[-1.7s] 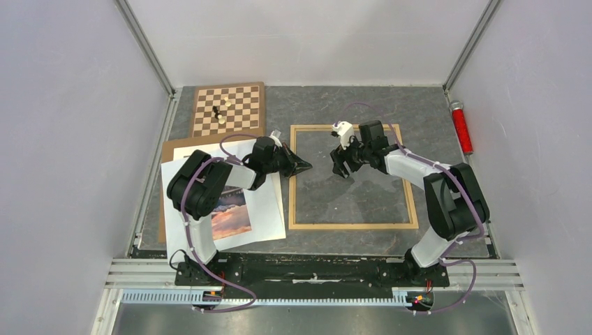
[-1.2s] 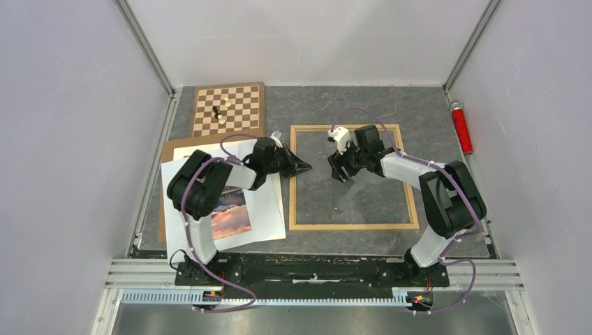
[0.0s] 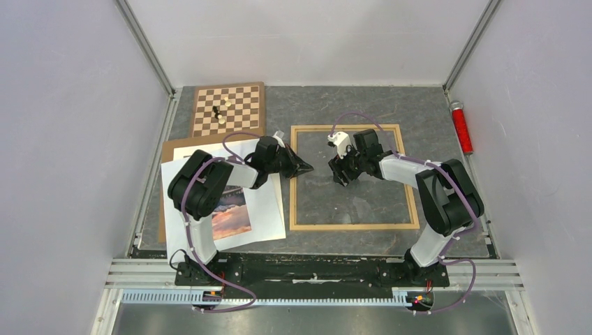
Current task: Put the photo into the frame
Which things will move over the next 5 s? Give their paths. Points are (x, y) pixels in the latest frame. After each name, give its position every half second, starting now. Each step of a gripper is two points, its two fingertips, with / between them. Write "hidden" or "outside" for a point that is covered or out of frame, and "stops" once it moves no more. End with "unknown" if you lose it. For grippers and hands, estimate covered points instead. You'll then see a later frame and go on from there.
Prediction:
robot's left gripper: (313, 168)/(313, 168) (309, 174)/(315, 170) (299, 169)/(307, 165) (290, 163)/(299, 159) (287, 162)/(297, 160) (288, 169)/(298, 168) (286, 176)/(296, 176) (292, 176)/(301, 179) (284, 174)/(292, 179) (275, 160)/(284, 161) (280, 154)/(289, 153)
robot's right gripper: (335, 179)/(345, 167) (335, 179)/(345, 167) (335, 179)/(345, 167) (335, 179)/(345, 167) (336, 179)/(346, 167) (337, 181)/(348, 169) (340, 188)/(350, 174) (358, 173)/(372, 160) (383, 162)/(402, 155) (386, 158)/(406, 153) (382, 161)/(401, 157)

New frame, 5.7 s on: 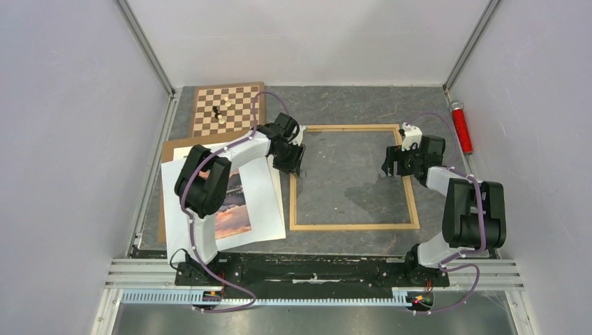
robot's left gripper: (290, 173)/(298, 175) (288, 186)/(296, 191) (288, 192)/(296, 197) (290, 201)/(298, 207) (292, 205)/(299, 211) (292, 205)/(299, 212) (293, 204)/(300, 211) (292, 189)/(300, 195) (283, 197)/(292, 203) (285, 204)/(294, 209) (286, 208)/(295, 213)

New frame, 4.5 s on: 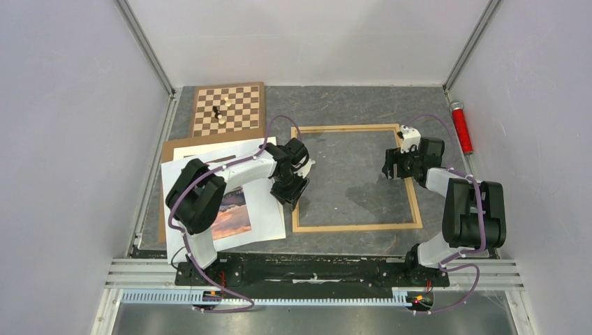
robot's left gripper: (285, 204)/(294, 209) (286, 208)/(295, 213) (289, 208)/(297, 214) (289, 208)/(297, 214) (291, 206)/(299, 211) (292, 205)/(300, 210) (292, 211)/(301, 216) (294, 212)/(303, 217) (297, 213)/(306, 218) (300, 202)/(309, 208) (302, 190)/(311, 195)
robot's right gripper: (384, 169)/(402, 165) (385, 173)/(403, 169) (388, 175)/(408, 171) (393, 174)/(414, 170) (399, 180)/(420, 177) stops

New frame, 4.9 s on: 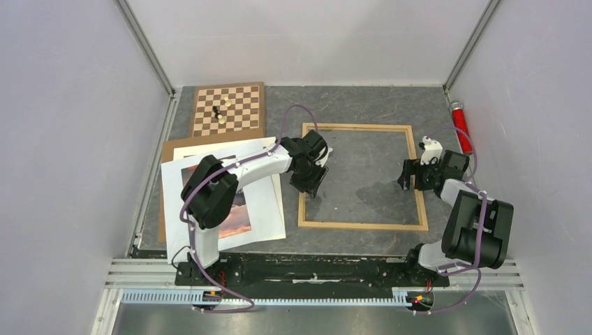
robot's left gripper: (304, 192)/(314, 197) (291, 195)/(301, 199) (292, 198)/(302, 202) (295, 199)/(305, 204) (298, 201)/(307, 205) (299, 200)/(308, 205) (300, 181)/(310, 185) (296, 180)/(306, 183) (292, 179)/(302, 181) (284, 184)/(294, 187) (279, 185)/(289, 188)

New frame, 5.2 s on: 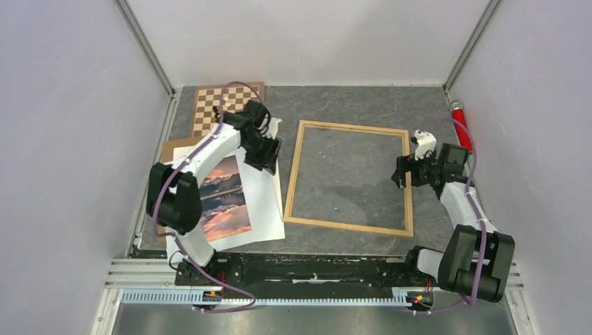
robot's left gripper: (262, 170)/(274, 173) (201, 176)/(222, 177) (165, 201)/(186, 197) (160, 214)/(178, 209) (165, 217)/(182, 212) (165, 216)/(182, 211) (168, 215)/(182, 210) (174, 212)/(185, 208) (175, 212)/(183, 209) (176, 207)/(180, 206) (172, 198)/(175, 198)
robot's right gripper: (392, 176)/(413, 170) (332, 156)/(347, 139) (269, 179)/(277, 158) (260, 196)/(267, 176) (261, 195)/(268, 175) (261, 195)/(268, 175) (261, 195)/(268, 175) (261, 196)/(268, 176) (261, 195)/(269, 174) (270, 173)/(284, 155) (270, 172)/(283, 154)

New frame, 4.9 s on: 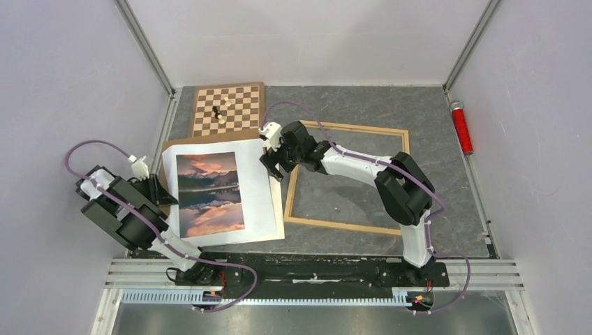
landscape photo with white border: (215, 193) (216, 193) (219, 189) (228, 198) (228, 200) (228, 191) (229, 156) (267, 94) (324, 115) (343, 141) (347, 161)
robot's left gripper: (174, 202)/(177, 201) (172, 190)/(175, 191) (178, 183)/(181, 186) (181, 182)/(185, 186) (181, 182)/(185, 186) (178, 179)/(182, 182) (171, 170)/(176, 172) (168, 160)/(173, 162) (181, 149)/(185, 150) (184, 145)/(189, 146) (187, 143)/(192, 144)
robot's right gripper: (270, 172)/(284, 154) (261, 154)/(273, 136) (248, 156)/(251, 134) (250, 168)/(248, 150) (252, 162)/(251, 158) (256, 156)/(256, 155) (254, 121)/(254, 121) (302, 68)/(302, 68) (358, 120)/(358, 119) (358, 191)/(358, 190) (355, 211)/(355, 211)

